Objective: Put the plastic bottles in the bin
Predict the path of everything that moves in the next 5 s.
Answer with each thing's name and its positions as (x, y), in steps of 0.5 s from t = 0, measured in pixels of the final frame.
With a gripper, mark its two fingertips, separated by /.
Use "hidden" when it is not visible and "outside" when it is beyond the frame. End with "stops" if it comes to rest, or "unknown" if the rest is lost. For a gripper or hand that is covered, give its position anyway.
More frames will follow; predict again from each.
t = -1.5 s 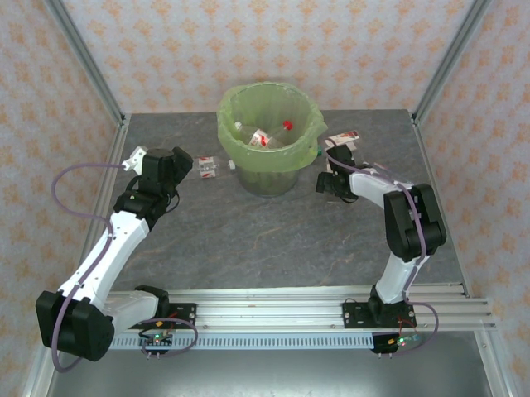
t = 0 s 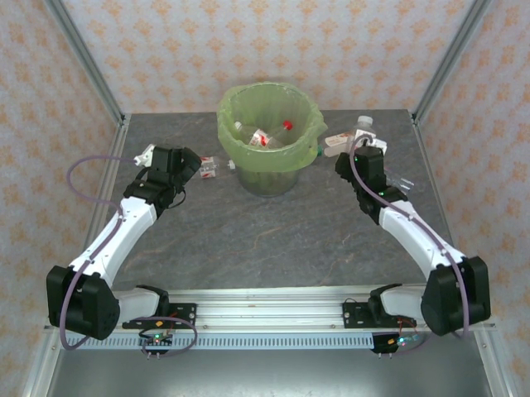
square bottle with white label: (359, 146) (338, 119) (317, 92) (296, 88) (283, 94) (258, 138) stops
robot's left gripper: (169, 181)/(189, 158) (171, 180)/(191, 158) (171, 180)/(191, 157) (172, 181)/(192, 159) (171, 182)/(192, 159) (169, 183)/(190, 160) (166, 175)/(189, 154) (171, 151)/(195, 137) (180, 158)/(202, 146) (185, 190)/(209, 178) (191, 183)/(218, 179)
robot's right gripper: (346, 157)/(364, 164) (344, 130)/(363, 133) (308, 113)/(325, 108) (286, 108)/(304, 103) (276, 114)/(298, 106) (274, 115)/(300, 106) (291, 121)/(322, 114) (319, 136)/(352, 135) (322, 137)/(355, 138) (299, 149)/(328, 142) (289, 151)/(315, 143)

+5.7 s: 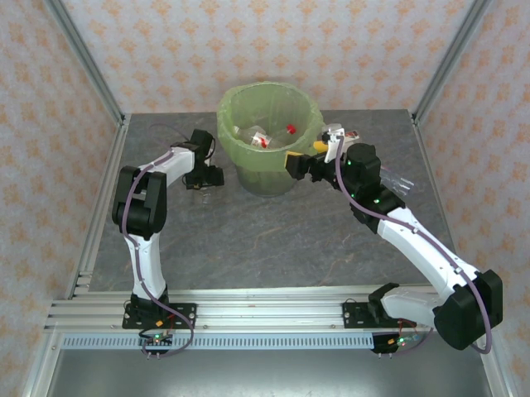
clear bottle with red and white label: (207, 175) (206, 172) (199, 156) (188, 131) (202, 100) (237, 85) (260, 94) (270, 111) (280, 128) stops
robot's left gripper: (198, 186)/(217, 184) (199, 185)/(215, 183) (189, 159)/(205, 155) (178, 137)/(195, 131) (197, 108)/(213, 104) (242, 83)/(257, 82) (262, 95)/(279, 96) (268, 109)/(292, 104) (267, 108)/(293, 102) (242, 107)/(271, 103) (206, 125)/(237, 119)
robot's right gripper: (288, 153)/(314, 144) (288, 154)/(314, 146) (288, 152)/(313, 145) (284, 157)/(308, 147) (286, 160)/(309, 149) (290, 160)/(313, 149) (300, 156)/(326, 148) (301, 156)/(328, 149) (308, 151)/(336, 148) (336, 144)/(364, 152) (362, 157)/(389, 167)

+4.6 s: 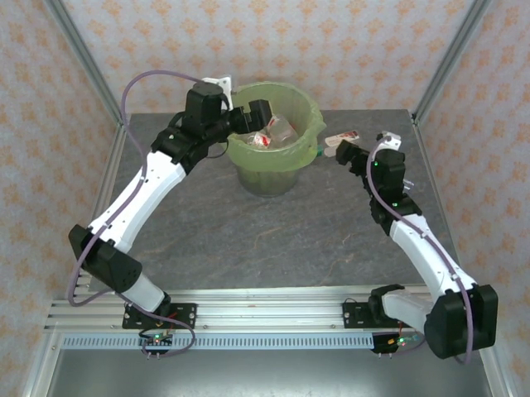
clear bottle with purple label: (388, 179) (388, 179) (388, 179) (386, 181) (384, 184) (381, 184) (380, 180) (379, 168) (378, 150) (349, 116) (287, 98)
robot's left gripper: (236, 111)/(266, 106) (199, 129)/(229, 121) (184, 144)/(210, 129) (173, 150)/(200, 134) (172, 150)/(199, 134) (173, 152)/(200, 136) (172, 157)/(199, 141) (172, 159)/(199, 143) (174, 160)/(201, 144) (177, 161)/(204, 145) (179, 162)/(206, 146)
robot's right gripper: (346, 142)/(373, 152) (363, 158)/(390, 167) (371, 162)/(399, 168) (369, 179)/(395, 174) (372, 185)/(393, 177) (372, 185)/(387, 179) (370, 181)/(382, 178) (370, 171)/(381, 168) (367, 142)/(379, 140) (339, 104)/(349, 103) (279, 82)/(289, 80)

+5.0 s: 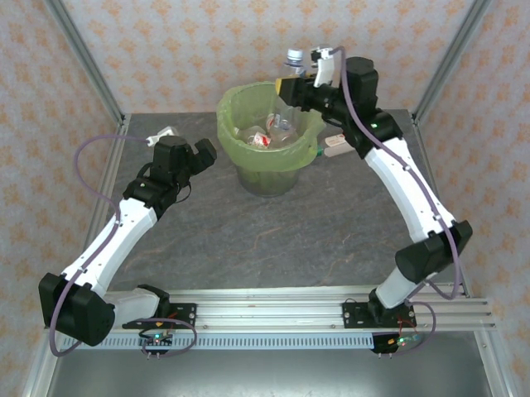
clear bottle with purple label: (287, 98) (272, 100) (257, 101) (253, 124) (249, 128) stops
robot's left gripper: (179, 162)/(206, 146) (179, 162)/(206, 147) (175, 161)/(203, 145) (175, 161)/(202, 145) (177, 162)/(204, 147) (183, 161)/(210, 147) (198, 152)/(224, 142) (207, 151)/(231, 144) (205, 150)/(230, 144) (201, 151)/(227, 144) (199, 152)/(225, 144)
robot's right gripper: (278, 82)/(288, 80) (246, 77)/(256, 76) (245, 86)/(257, 86) (243, 95)/(263, 97) (256, 96)/(281, 94) (258, 102)/(286, 95) (291, 109)/(324, 104) (348, 119)/(377, 131) (357, 133)/(379, 152) (347, 127)/(368, 147) (341, 120)/(358, 141)

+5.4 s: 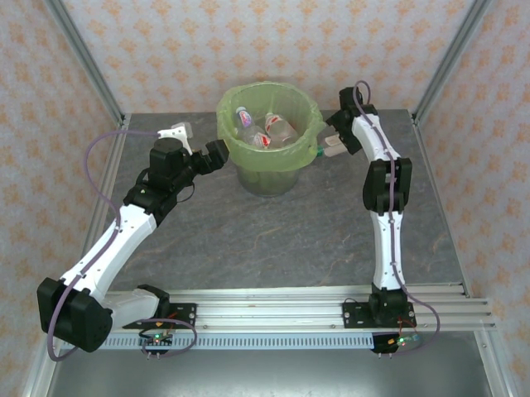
square bottle with green neck band: (336, 146) (336, 146) (335, 146) (336, 148) (341, 151) (349, 144) (351, 129) (340, 104) (320, 81) (292, 81) (273, 81)
robot's right gripper: (335, 127)/(351, 146) (333, 136)/(346, 152) (334, 137)/(345, 151) (336, 139)/(345, 149) (343, 141)/(351, 152) (356, 133)/(364, 145) (363, 116)/(372, 127) (330, 91)/(345, 93) (309, 73)/(326, 66) (277, 77)/(290, 64) (259, 88)/(269, 75)

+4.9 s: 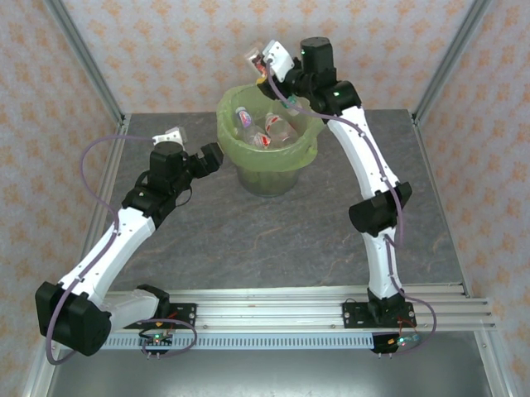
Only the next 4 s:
square bottle with green neck band: (272, 79) (278, 93) (282, 100) stops
robot's left gripper: (187, 157)/(215, 147) (184, 159)/(212, 149) (185, 160)/(213, 150) (181, 161)/(209, 150) (140, 166)/(171, 151) (133, 190)/(162, 178) (150, 189)/(179, 183) stops
robot's right gripper: (259, 80)/(269, 66) (256, 110)/(271, 84) (265, 104)/(286, 75) (280, 103)/(310, 82) (337, 125)/(376, 121) (385, 171)/(415, 184) (373, 184)/(401, 195) (362, 185)/(390, 193) (361, 181)/(389, 189)

